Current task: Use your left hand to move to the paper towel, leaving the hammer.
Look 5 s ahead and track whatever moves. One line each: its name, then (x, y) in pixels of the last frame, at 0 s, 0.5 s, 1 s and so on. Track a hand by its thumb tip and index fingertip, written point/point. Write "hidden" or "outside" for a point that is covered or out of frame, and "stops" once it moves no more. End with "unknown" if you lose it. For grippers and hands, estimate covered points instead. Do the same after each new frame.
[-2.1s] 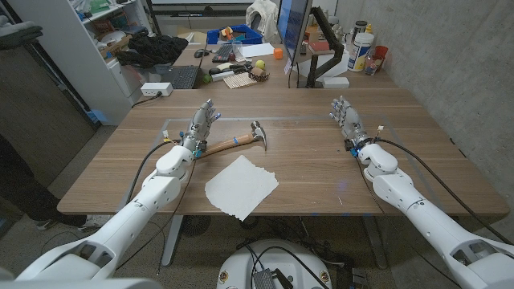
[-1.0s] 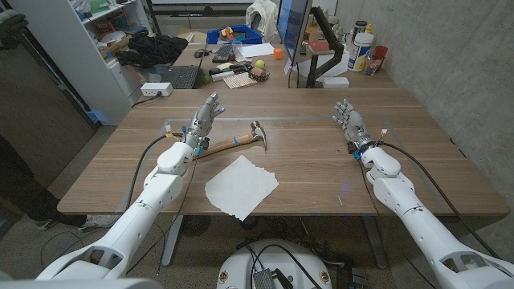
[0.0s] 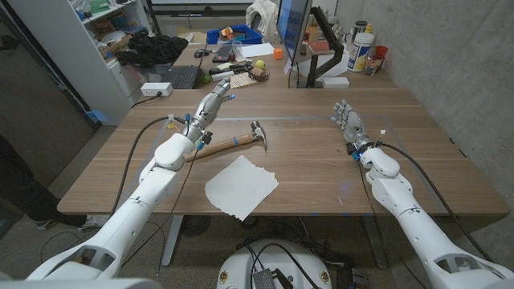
left robot hand: (234, 96)/(228, 78) (239, 92)/(237, 73) (244, 88)/(245, 70) (249, 88)/(252, 70) (255, 93)/(260, 72) (260, 100)/(268, 77) (263, 110)/(273, 87) (266, 120)/(278, 96) (266, 128)/(280, 106) (266, 136)/(281, 116) (266, 143)/(282, 125)

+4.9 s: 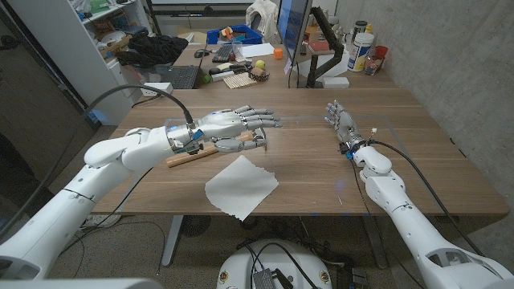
left robot hand: (266, 142)/(282, 124) (266, 147)/(282, 131) (267, 152)/(283, 136) (269, 157)/(284, 142) (269, 161)/(284, 147) (269, 164)/(284, 150) (268, 167)/(283, 153) (267, 170)/(281, 157) (264, 173)/(279, 161) (262, 177)/(277, 165) (259, 180)/(276, 169)

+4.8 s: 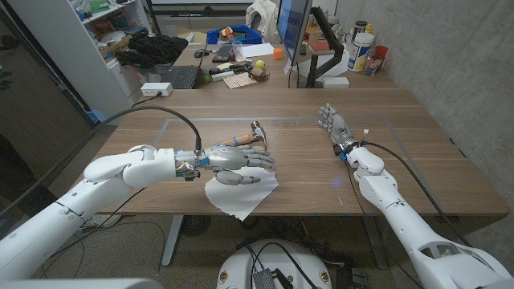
left robot hand: (260, 179)/(276, 168) (258, 181)/(275, 171) (256, 184)/(273, 174) (254, 185)/(271, 177) (252, 187)/(269, 179) (250, 189)/(266, 181) (248, 191)/(264, 183) (246, 192)/(262, 186) (243, 193)/(260, 188) stops
right robot hand: (319, 122)/(321, 108) (319, 122)/(321, 108) (318, 122)/(321, 108) (318, 122)/(320, 108) (317, 122)/(319, 108) (315, 122)/(317, 109) (314, 123)/(315, 109) (312, 123)/(314, 109) (311, 123)/(313, 109) stops

